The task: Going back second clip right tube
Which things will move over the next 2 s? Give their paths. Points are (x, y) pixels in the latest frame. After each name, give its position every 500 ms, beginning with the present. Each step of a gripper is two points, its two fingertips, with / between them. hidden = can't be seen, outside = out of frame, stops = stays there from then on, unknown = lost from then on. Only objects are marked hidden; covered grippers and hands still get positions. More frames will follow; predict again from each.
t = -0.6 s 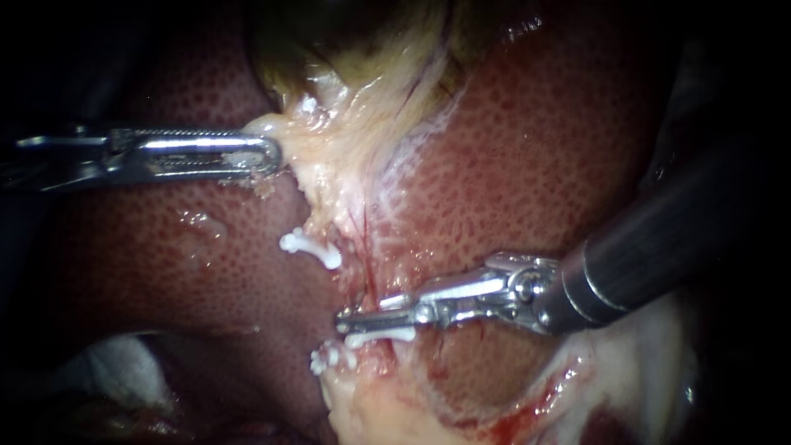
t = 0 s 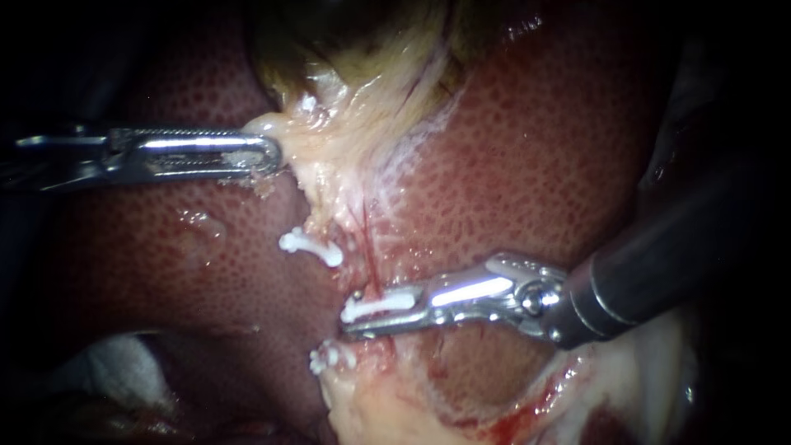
left gripper: (281, 150)/(278, 162) (281, 150)/(278, 162) (279, 150)/(277, 162) (281, 151)/(278, 163) (320, 182)/(318, 194)
right gripper: (355, 295)/(342, 329) (377, 271)/(350, 320) (419, 251)/(414, 304) (470, 224)/(472, 286) (475, 224)/(478, 287)

